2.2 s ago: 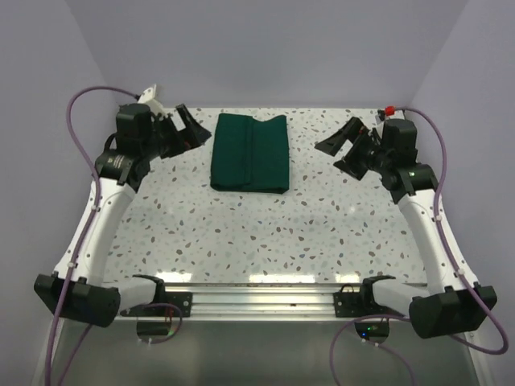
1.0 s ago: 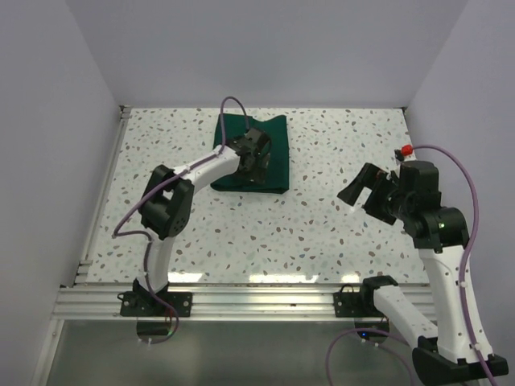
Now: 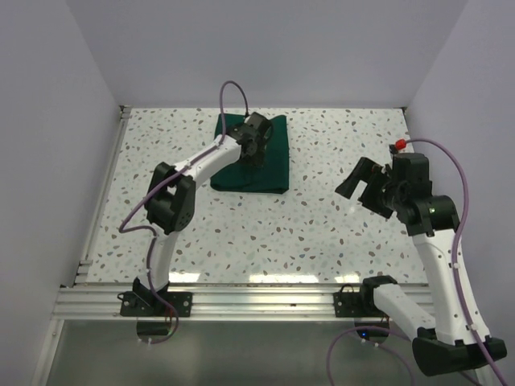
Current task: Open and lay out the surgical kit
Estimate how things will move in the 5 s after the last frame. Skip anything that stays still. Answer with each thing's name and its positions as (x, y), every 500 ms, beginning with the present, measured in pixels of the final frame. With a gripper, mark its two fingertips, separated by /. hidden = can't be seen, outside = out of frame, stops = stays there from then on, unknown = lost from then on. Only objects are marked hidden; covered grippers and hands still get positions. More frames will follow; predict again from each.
dark green surgical cloth: (250, 154) (250, 154) (250, 154) (243, 153) (229, 155) (229, 155) (229, 155) (229, 155) (232, 156) (239, 157) (254, 159)
robot's left gripper: (233, 160)/(253, 164) (232, 175)/(247, 179) (242, 168)/(242, 168) (196, 145)/(197, 145) (159, 173)/(186, 167) (164, 180)/(191, 172) (165, 188)/(192, 180) (172, 192)/(199, 186) (173, 193)/(200, 187) (172, 180)/(200, 174) (178, 165)/(205, 160)
robot's right gripper: (338, 189)/(363, 202) (337, 190)/(362, 203) (335, 188)/(360, 201) (323, 166)/(347, 179) (269, 164)/(296, 166) (235, 166)/(259, 163) (229, 192)/(248, 188) (244, 191)/(244, 191) (262, 156)/(262, 156) (313, 171)/(313, 171) (332, 178)/(357, 181)

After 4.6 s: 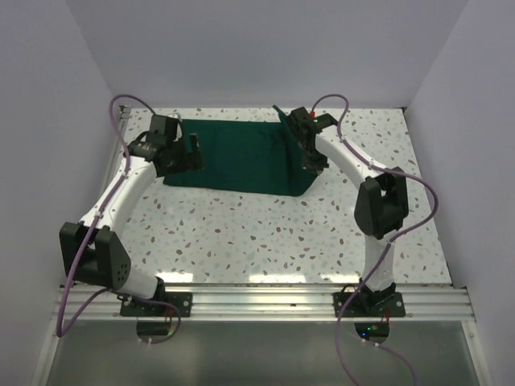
dark green surgical cloth: (240, 157) (257, 160) stops
robot's left gripper: (173, 172)/(200, 167) (178, 166)/(205, 161) (173, 185)/(201, 178) (167, 200)/(195, 191) (167, 206)/(194, 198) (167, 209)/(195, 201) (167, 207)/(195, 199) (171, 194)/(198, 186) (168, 192)/(196, 184) (163, 199)/(192, 191) (162, 205)/(191, 197)
robot's right gripper: (319, 172)/(319, 172) (337, 180)/(363, 184) (320, 130)/(344, 137) (334, 139)/(357, 146) (333, 144)/(350, 148) (340, 147)/(340, 147) (339, 146)/(339, 146) (330, 131)/(330, 131) (334, 144)/(335, 144) (328, 152)/(351, 153) (346, 153)/(352, 154)

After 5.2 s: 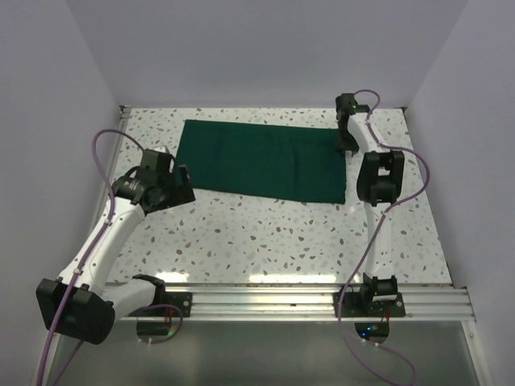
dark green surgical cloth: (261, 162) (260, 161) (260, 161) (260, 161) (261, 162) (260, 162) (259, 162) (262, 164) (262, 175) (259, 182) (256, 170)
robot's left gripper: (163, 206)/(191, 198) (164, 207)/(192, 199) (164, 210)/(192, 202) (165, 212)/(193, 205) (165, 212)/(194, 205) (165, 212)/(193, 207) (168, 187)/(197, 182) (170, 179)/(199, 172) (167, 192)/(194, 179) (191, 230)/(214, 218) (205, 210)/(230, 199)
robot's right gripper: (344, 154)/(352, 155) (336, 145)/(352, 148) (334, 142)/(346, 145) (338, 143)/(342, 144) (343, 144)/(344, 145) (343, 144)/(344, 144) (294, 140)/(295, 140) (308, 203)/(309, 203) (329, 237)/(330, 237) (330, 237)/(331, 237) (310, 155)/(311, 155)

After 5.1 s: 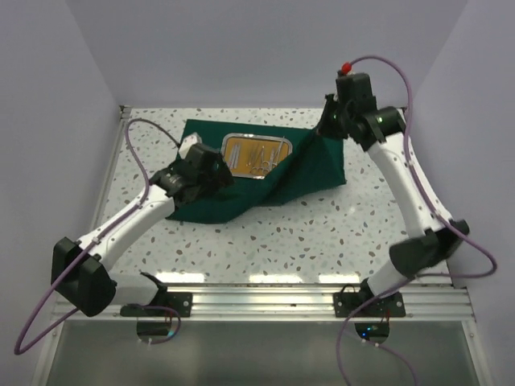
robot's left gripper: (205, 191)/(230, 180) (205, 184)/(232, 176) (190, 219)/(217, 208) (183, 225)/(205, 209) (182, 217)/(199, 200) (192, 183)/(192, 183) (178, 151)/(200, 139) (196, 144)/(220, 134) (199, 181)/(223, 172) (192, 201)/(211, 185) (192, 197)/(209, 183)
robot's right gripper: (317, 131)/(318, 131) (343, 172)/(344, 173) (347, 177)/(348, 177) (348, 174)/(349, 175) (349, 176)/(350, 176) (349, 176)/(350, 176) (350, 177)/(351, 177) (348, 160)/(349, 160) (347, 163)/(347, 164) (347, 169)/(348, 169) (350, 170)/(350, 170)

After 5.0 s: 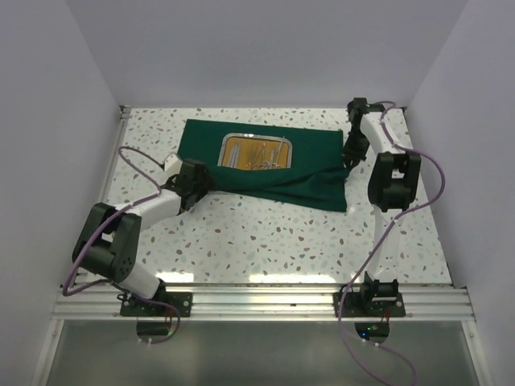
robot's left gripper: (193, 196)/(209, 181) (197, 176)/(199, 175) (195, 127)/(213, 114) (181, 143)/(202, 130) (184, 171)/(202, 157) (194, 170)/(207, 156) (199, 158)/(208, 147) (204, 146)/(208, 141) (210, 147)/(211, 147) (201, 129)/(201, 129) (185, 148)/(185, 148)
robot's right gripper: (350, 170)/(350, 170) (350, 175)/(350, 176) (349, 171)/(350, 172) (341, 168)/(342, 169) (340, 161)/(341, 161) (342, 162)/(343, 163) (343, 163)/(343, 164) (343, 164)/(344, 164) (344, 163)/(345, 164) (343, 162)/(344, 162) (346, 168)/(347, 169)

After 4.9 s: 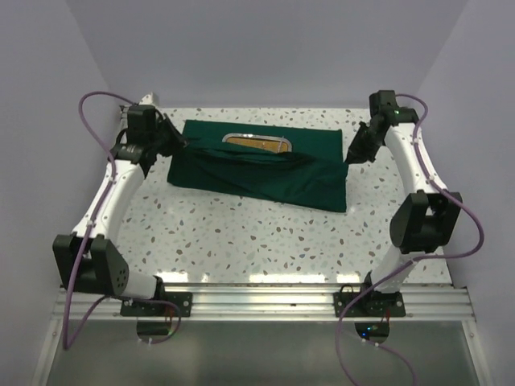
dark green surgical cloth: (261, 164) (260, 174) (257, 185) (259, 190) (260, 193) stops
robot's left gripper: (187, 141)/(187, 141) (176, 193)/(176, 193) (167, 238)/(176, 233) (161, 230)/(186, 216) (178, 244)/(197, 231) (182, 248)/(203, 237) (185, 257)/(208, 248) (187, 239)/(214, 231) (193, 220)/(220, 212) (188, 244)/(203, 234) (187, 266)/(201, 258)
robot's right gripper: (347, 162)/(348, 162) (349, 207)/(350, 208) (345, 240)/(361, 249) (345, 221)/(372, 237) (341, 182)/(342, 183) (321, 170)/(321, 170) (323, 147)/(323, 147) (336, 145)/(336, 145) (327, 137)/(343, 149) (273, 179)/(294, 181) (269, 171)/(289, 170)

